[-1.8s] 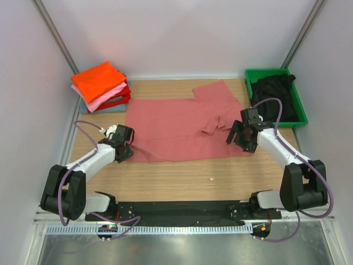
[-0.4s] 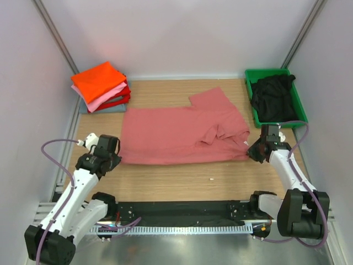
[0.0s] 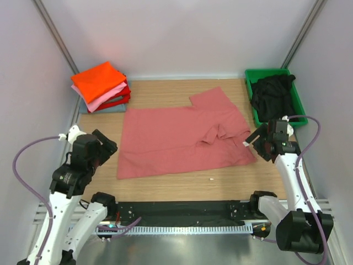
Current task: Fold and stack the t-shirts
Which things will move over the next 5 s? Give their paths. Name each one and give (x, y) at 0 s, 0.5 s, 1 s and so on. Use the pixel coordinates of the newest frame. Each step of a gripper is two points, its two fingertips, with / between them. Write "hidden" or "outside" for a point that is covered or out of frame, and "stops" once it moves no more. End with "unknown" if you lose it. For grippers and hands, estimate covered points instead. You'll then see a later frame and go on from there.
robot's left gripper: (103, 154)/(115, 143) (111, 151)/(125, 146) (109, 149)/(123, 144) stops
robot's right gripper: (247, 141)/(259, 153) (225, 134)/(231, 138) (220, 129)/(227, 133) (221, 129)/(229, 133) (221, 128)/(226, 130) (221, 133)/(229, 136) (221, 134)/(227, 136) (225, 122)/(226, 122) (224, 119)/(238, 121) (219, 133)/(226, 135) (213, 139)/(217, 141)

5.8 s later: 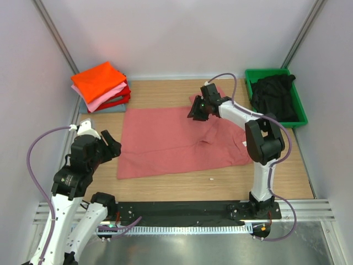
robot's left gripper: (108, 148)/(120, 144) (108, 148)/(120, 144) (107, 148)/(119, 144) (107, 148)/(119, 144) (107, 148)/(118, 144) (107, 149)/(118, 144) (107, 149)/(118, 144) (107, 149)/(118, 144) (111, 149)/(122, 144) (113, 130)/(126, 127) (113, 137)/(125, 133)
robot's right gripper: (189, 116)/(194, 119) (213, 131)/(216, 132) (220, 144)/(221, 144) (214, 138)/(215, 138) (197, 123)/(198, 123) (202, 119)/(214, 122) (215, 139)/(223, 140) (201, 129)/(208, 131) (208, 120)/(224, 124) (223, 98)/(239, 104) (217, 88)/(230, 94)

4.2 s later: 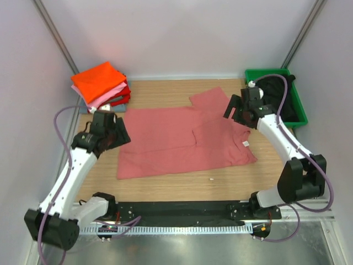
robot's left gripper: (117, 143)/(129, 138) (112, 138)/(125, 135) (113, 137)/(126, 134) (112, 137)/(124, 134) (117, 136)/(128, 132) (131, 117)/(141, 113) (126, 108)/(135, 104) (127, 110)/(135, 107) (131, 109)/(131, 109) (132, 111)/(132, 111) (129, 107)/(129, 107)
robot's right gripper: (225, 116)/(242, 123) (218, 84)/(232, 90) (214, 83)/(226, 89) (209, 87)/(216, 90) (217, 92)/(217, 92) (224, 97)/(225, 97) (222, 97)/(222, 97) (221, 97)/(221, 98) (222, 98)/(222, 98) (222, 97)/(222, 97) (226, 84)/(226, 84)

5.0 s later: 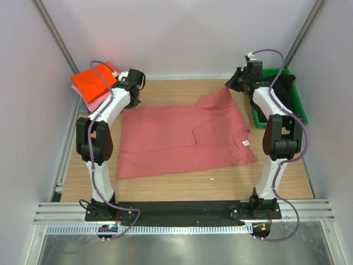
salmon-pink t-shirt: (186, 137) (186, 146) (186, 148) (186, 150) (186, 151) (186, 151) (182, 142) (175, 139) stops
robot's left gripper: (129, 107)/(129, 107) (124, 127)/(124, 127) (122, 129)/(122, 129) (124, 137)/(124, 137) (113, 146)/(127, 142) (121, 148)/(133, 144) (126, 157)/(137, 153) (151, 176)/(163, 174) (179, 187)/(192, 186) (147, 179)/(163, 176) (140, 188)/(155, 184)
robot's right gripper: (227, 85)/(227, 85) (234, 108)/(234, 109) (247, 111)/(247, 111) (253, 126)/(253, 126) (250, 137)/(262, 145) (231, 143)/(241, 150) (218, 127)/(228, 133) (177, 98)/(186, 102) (169, 91)/(181, 95) (204, 85)/(222, 91) (213, 167)/(228, 173)

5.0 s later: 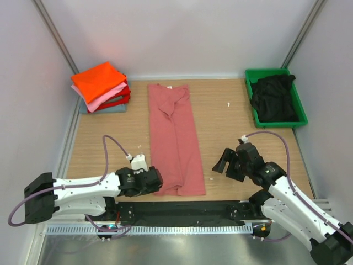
salmon-pink t-shirt: (175, 141) (175, 141) (175, 141) (175, 141) (175, 141) (176, 142) (173, 137) (172, 130) (172, 126) (172, 124) (172, 122)
robot's left gripper: (141, 189)/(155, 185) (148, 186)/(161, 182) (153, 185)/(163, 181) (157, 188)/(166, 184) (159, 194)/(166, 191) (161, 195)/(161, 195) (152, 186)/(153, 186) (147, 158)/(147, 158) (149, 140)/(149, 140) (149, 133)/(149, 133) (149, 129)/(152, 129)
robot's right gripper: (213, 169)/(226, 175) (207, 185)/(217, 189) (199, 192)/(206, 194) (200, 191)/(206, 193) (200, 190)/(206, 192) (207, 192)/(208, 192) (201, 172)/(201, 172) (199, 147)/(199, 147) (198, 133)/(198, 133) (194, 124)/(195, 124) (191, 121)/(193, 122)

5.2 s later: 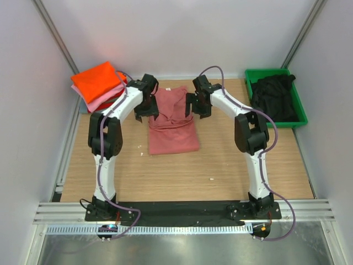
salmon-pink t-shirt: (172, 121) (172, 121) (172, 121) (172, 121) (172, 121) (172, 121) (172, 121) (172, 121) (172, 122) (177, 125) (178, 133)
robot's left gripper: (143, 122)/(154, 119) (145, 128)/(153, 126) (154, 134)/(161, 133) (155, 115)/(161, 114) (150, 126)/(158, 125) (153, 149)/(160, 148) (154, 150)/(160, 148) (154, 145)/(161, 143) (154, 151)/(160, 149) (155, 155)/(161, 154) (146, 162)/(160, 160)
robot's right gripper: (186, 117)/(200, 118) (192, 120)/(196, 120) (182, 127)/(185, 127) (180, 106)/(182, 106) (182, 108)/(187, 109) (173, 130)/(176, 130) (176, 111)/(180, 111) (183, 118)/(187, 118) (192, 147)/(195, 148) (197, 155)/(200, 155) (204, 147)/(219, 150)

